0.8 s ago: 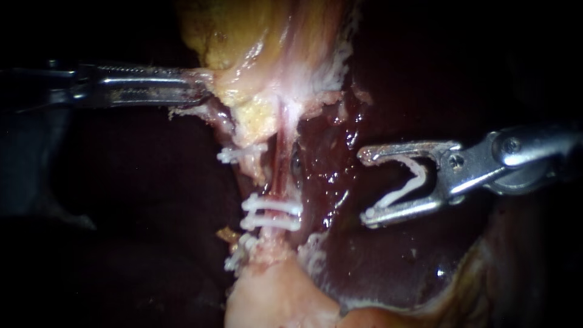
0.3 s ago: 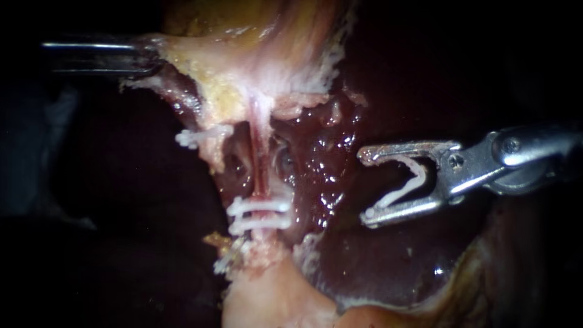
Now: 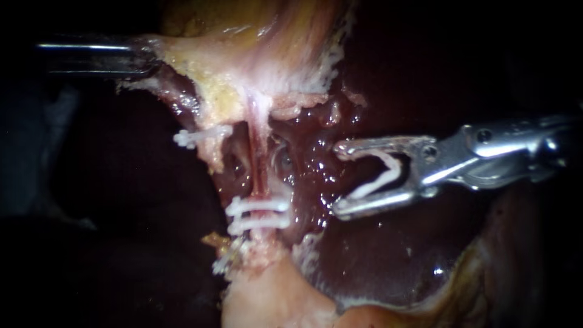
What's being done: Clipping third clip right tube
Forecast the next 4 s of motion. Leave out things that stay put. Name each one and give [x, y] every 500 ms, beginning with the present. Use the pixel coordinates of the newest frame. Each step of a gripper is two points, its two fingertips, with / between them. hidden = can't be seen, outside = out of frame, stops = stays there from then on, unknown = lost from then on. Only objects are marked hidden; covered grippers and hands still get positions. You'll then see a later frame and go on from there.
white surgical clip: [374, 173] [308, 167] [268, 165] [259, 158] [247, 141] [248, 134] stops
right gripper: [336, 149]/[335, 210] [271, 145]/[269, 201] [227, 145]/[228, 196] [212, 140]/[217, 188] [200, 125]/[202, 167] [202, 120]/[201, 158] [201, 126]/[202, 154] [202, 129]/[203, 147] [202, 131]/[203, 143]

